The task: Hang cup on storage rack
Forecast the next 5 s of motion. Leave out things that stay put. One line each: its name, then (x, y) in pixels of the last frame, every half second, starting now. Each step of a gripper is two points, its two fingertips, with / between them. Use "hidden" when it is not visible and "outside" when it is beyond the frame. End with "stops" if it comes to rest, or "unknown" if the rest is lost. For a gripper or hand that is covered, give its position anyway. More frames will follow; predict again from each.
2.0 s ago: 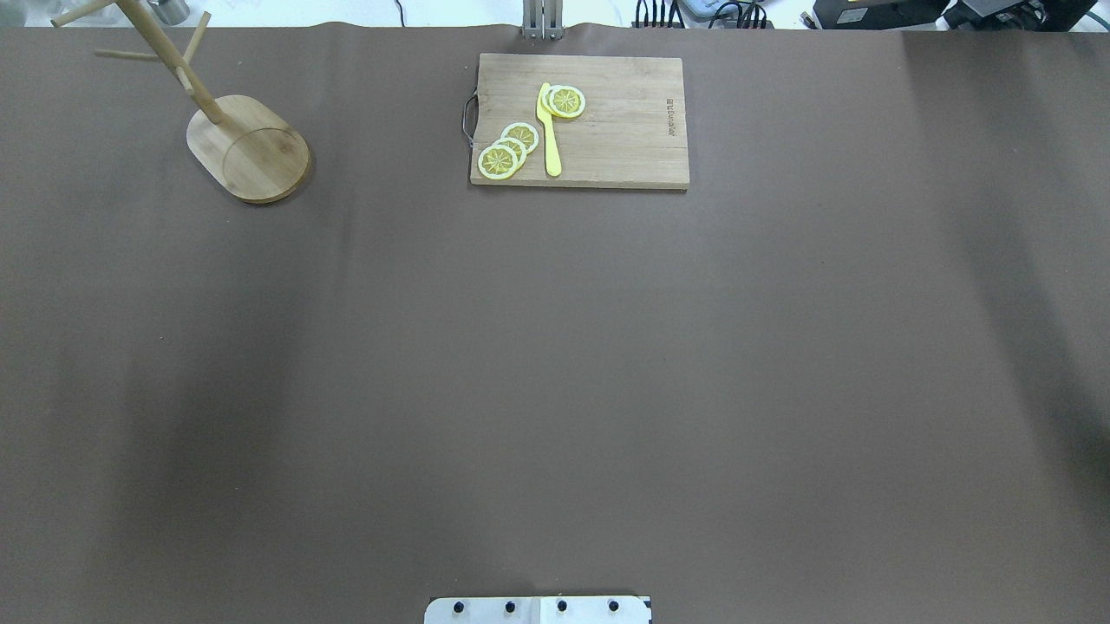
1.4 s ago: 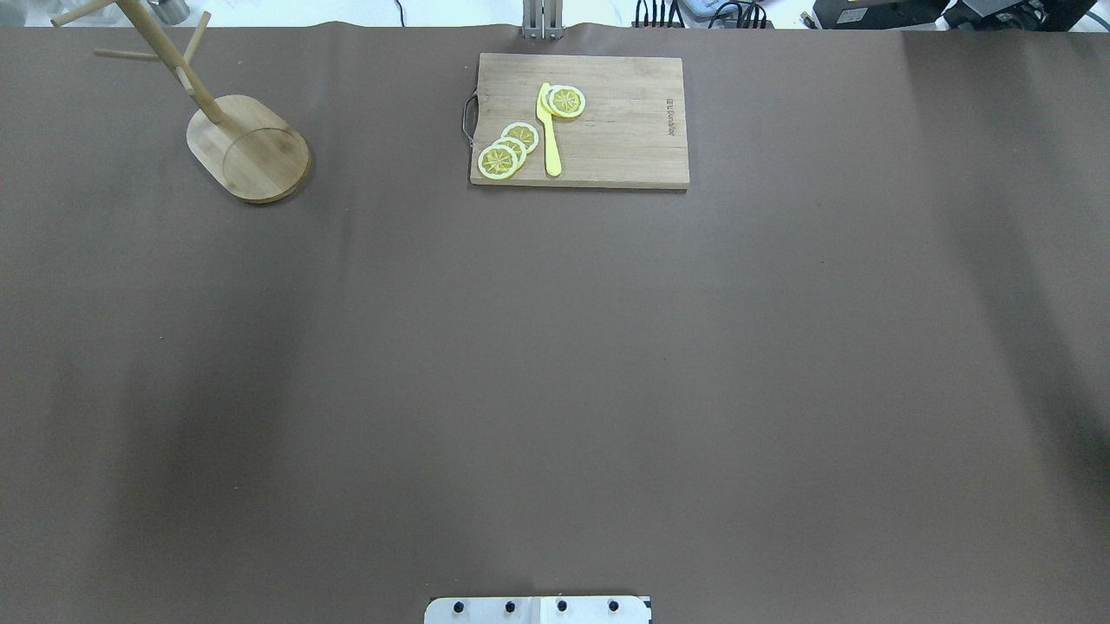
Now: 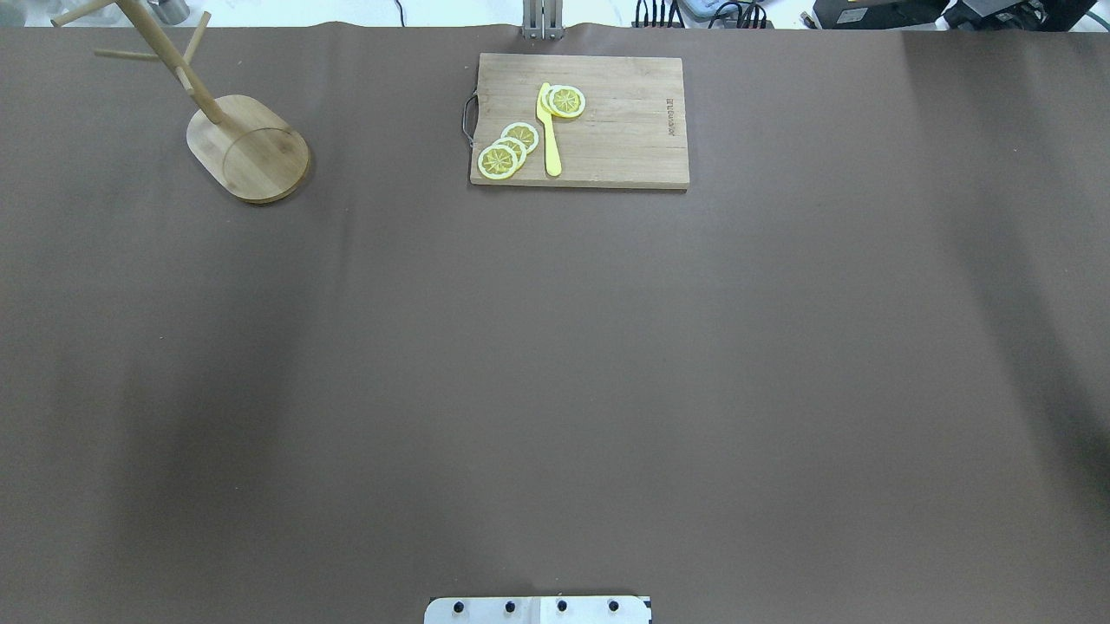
robot's right gripper: outside outside outside outside outside outside outside outside outside outside (890, 178)/(892, 179)

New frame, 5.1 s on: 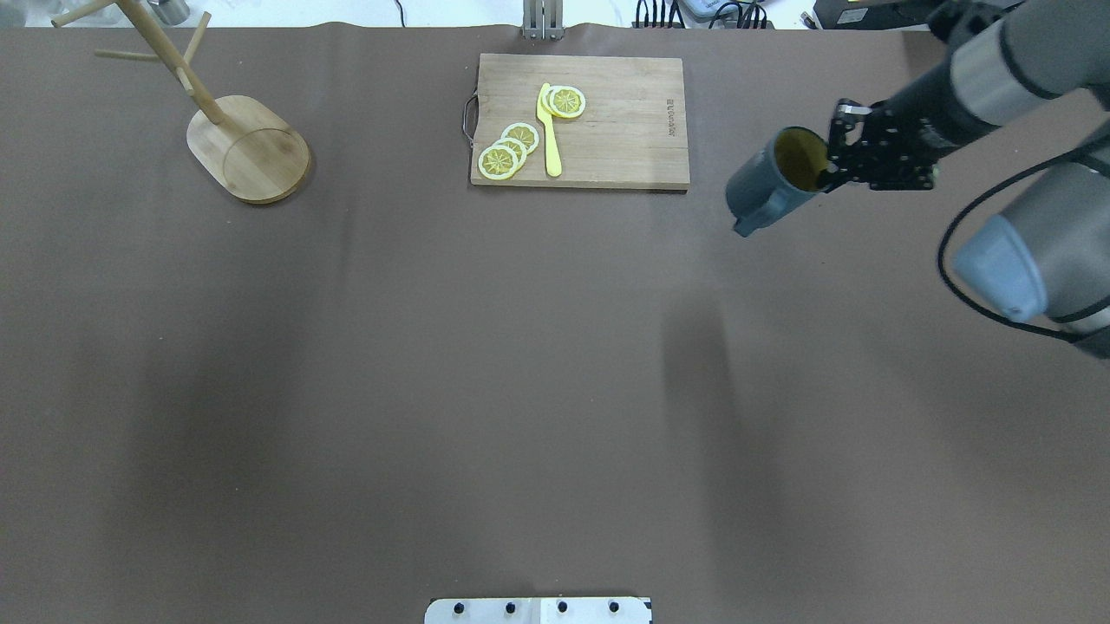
blue cup with yellow interior: (775, 180) (631, 252) (586, 322) (576, 321) (565, 319) stops
robot's left gripper: outside outside outside outside outside outside (23, 155)/(89, 167) (278, 249)/(346, 268) (419, 295)/(478, 324) (476, 350)/(530, 383) (501, 355)/(550, 385)
robot's right gripper: (823, 181)/(825, 182) (670, 263)/(673, 264) (629, 325)/(631, 327) (597, 321)/(599, 323) (583, 314)/(594, 321) (584, 251)/(641, 292) (707, 176)/(772, 224) (803, 161)/(871, 202) (847, 167)/(916, 201) (869, 161)/(938, 195) (870, 160)/(940, 194)

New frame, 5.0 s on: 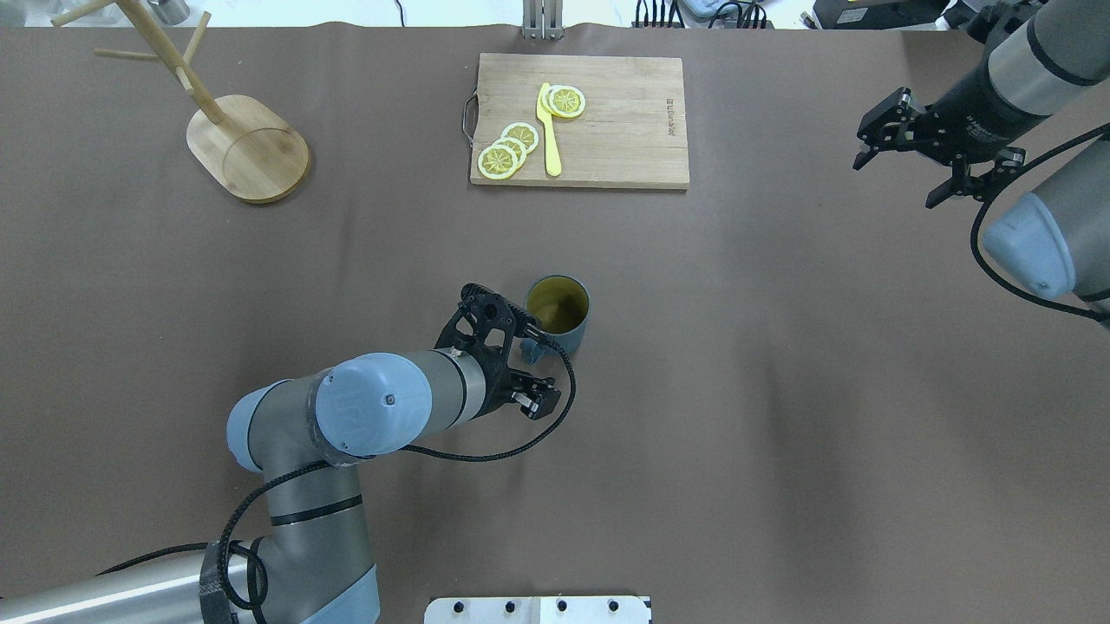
blue cup with yellow interior: (557, 317) (557, 317) (557, 317) (557, 317) (553, 290) (547, 243) (479, 155) (383, 78) (351, 22) (312, 2) (284, 0)
robot's left gripper: (500, 355)/(550, 385) (507, 355)/(550, 381) (519, 355)/(550, 375) (522, 345)/(550, 364) (529, 344)/(541, 352) (526, 289)/(539, 296) (463, 200)/(477, 201) (374, 119)/(386, 113) (352, 59)/(359, 47) (318, 9)/outside outside
robot's right gripper: (870, 160)/(940, 194) (870, 160)/(940, 194) (871, 160)/(940, 194) (871, 162)/(940, 196) (870, 164)/(939, 198) (869, 163)/(938, 197) (848, 140)/(918, 174) (840, 136)/(911, 168) (825, 131)/(896, 162) (814, 130)/(885, 160) (808, 129)/(880, 159)

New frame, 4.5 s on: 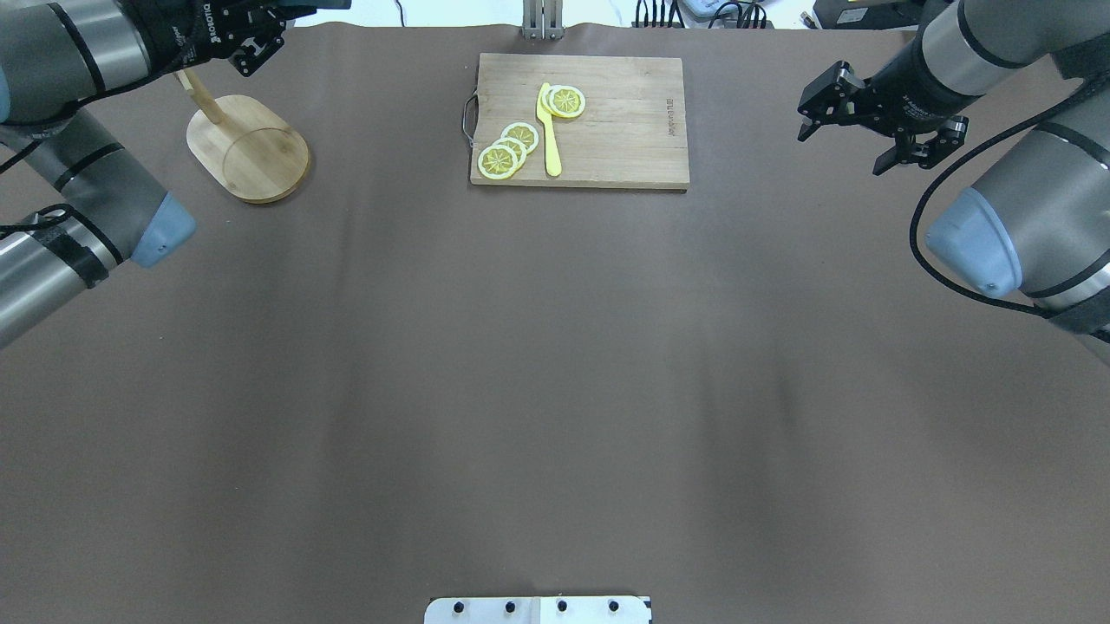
blue cup with yellow interior: (309, 0) (282, 0) (254, 0) (235, 0) (226, 0) (218, 0) (211, 0) (198, 0) (184, 0) stops
robot's left gripper: (313, 6)/outside outside outside outside outside outside outside outside outside stops
robot's right gripper: (813, 130)/(885, 160) (808, 129)/(879, 159) (804, 133)/(876, 161) (802, 135)/(873, 163) (796, 136)/(867, 164) (790, 141)/(862, 168) (783, 147)/(855, 173) (779, 151)/(851, 177) (774, 154)/(846, 181) stops

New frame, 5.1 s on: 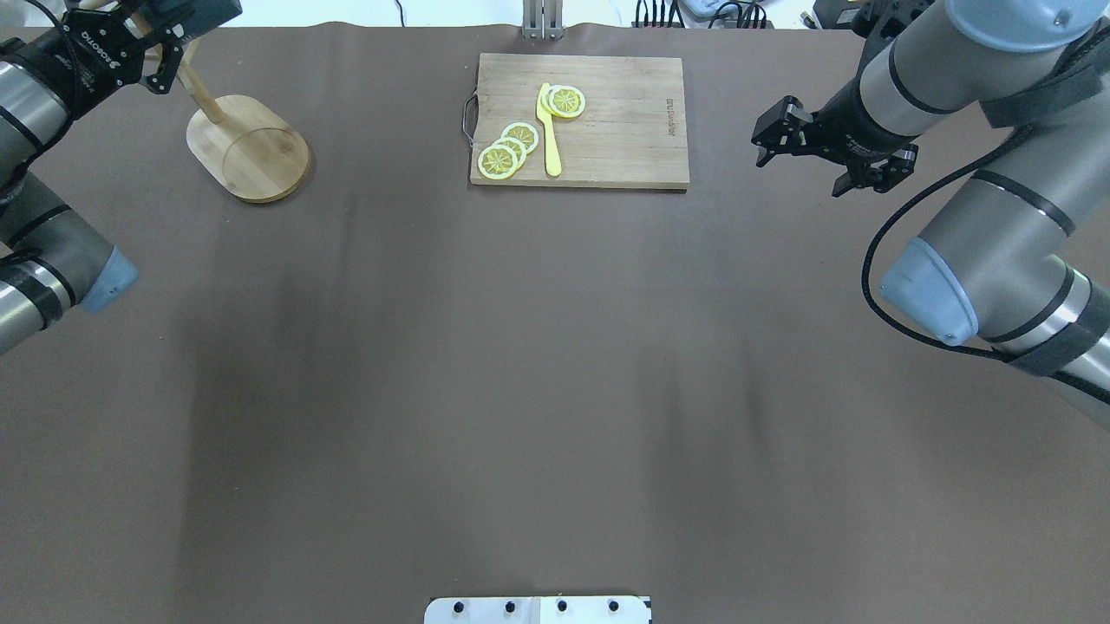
robot's left gripper: (192, 10)/outside (201, 37)/outside (176, 18)/outside outside outside outside outside outside outside outside outside
robot's right gripper: (772, 157)/(843, 183) (771, 158)/(843, 184) (770, 159)/(842, 185) (768, 162)/(840, 188) (770, 166)/(843, 192) (775, 169)/(848, 194) (777, 170)/(850, 196) (795, 171)/(868, 196) (903, 165)/(978, 185) (1104, 189)/outside outside

